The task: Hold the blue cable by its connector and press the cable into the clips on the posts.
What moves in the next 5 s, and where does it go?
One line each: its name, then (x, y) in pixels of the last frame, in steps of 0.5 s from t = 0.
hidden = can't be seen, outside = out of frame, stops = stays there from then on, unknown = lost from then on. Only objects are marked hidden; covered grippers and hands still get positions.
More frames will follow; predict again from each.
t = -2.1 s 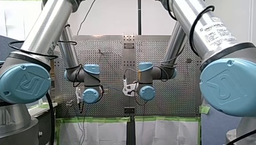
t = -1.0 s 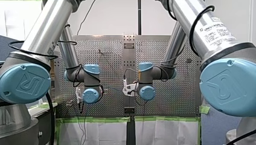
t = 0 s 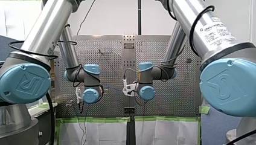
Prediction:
robot's left gripper: (101, 88) (101, 88) (101, 88) (101, 88) (101, 88) (97, 92) (96, 97) (96, 97) (96, 97) (92, 89) (91, 83)
robot's right gripper: (136, 86) (136, 86) (136, 86) (136, 86) (136, 86) (136, 86) (136, 86) (139, 93) (140, 97) (136, 101) (129, 87)

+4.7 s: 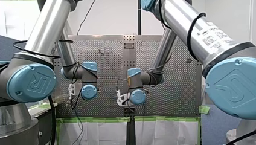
blue cable with connector: (86, 108) (84, 103) (84, 98) (85, 95) (86, 92) (86, 90) (88, 88) (87, 87) (87, 86) (86, 84) (85, 84)
robot's left gripper: (92, 87) (91, 81) (94, 76) (96, 72) (97, 65) (99, 63) (99, 58) (98, 56) (98, 53) (96, 51) (94, 52)
robot's right gripper: (132, 98) (128, 82) (124, 69) (123, 63) (122, 60) (124, 56) (122, 55) (123, 54) (121, 51) stops

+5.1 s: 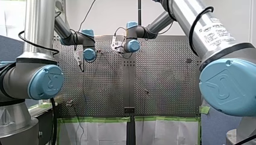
blue cable with connector: (85, 84) (84, 84) (84, 84) (85, 84) (86, 84) (87, 84) (89, 83) (90, 83) stops
robot's left gripper: (94, 51) (92, 52) (92, 51) (92, 55) (93, 54) (92, 55) (94, 55) (93, 56) (93, 62) (94, 60) (98, 51)
robot's right gripper: (120, 50) (119, 52) (122, 51) (124, 52) (126, 54) (127, 53) (129, 52) stops

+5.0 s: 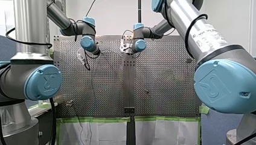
robot's left gripper: (98, 51) (99, 50) (99, 49) (98, 51) (96, 51) (97, 51) (97, 50) (96, 50) (96, 50) (100, 51) (106, 48)

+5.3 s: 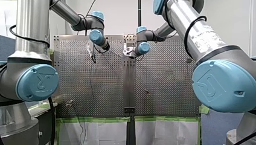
robot's left gripper: (108, 46) (109, 49) (109, 51) (108, 51) (107, 50) (110, 48) (111, 48) (110, 48) (113, 48) (116, 56) (120, 67)
robot's right gripper: (131, 56) (131, 57) (131, 57) (132, 57) (132, 57) (132, 57) (132, 57) (132, 57) (133, 58) (138, 61) (142, 62)

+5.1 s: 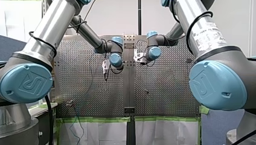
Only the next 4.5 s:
blue cable with connector: (93, 81) (95, 81) (96, 81) (97, 81) (98, 82) (100, 83) (102, 84) stops
robot's left gripper: (121, 66) (124, 70) (127, 79) (127, 80) (129, 83) (131, 90) (134, 93) (135, 97) (135, 98) (137, 95)
robot's right gripper: (142, 62) (146, 67) (144, 71) (148, 75) (155, 87) (164, 96) (169, 98) (164, 103) (164, 96) (169, 85)

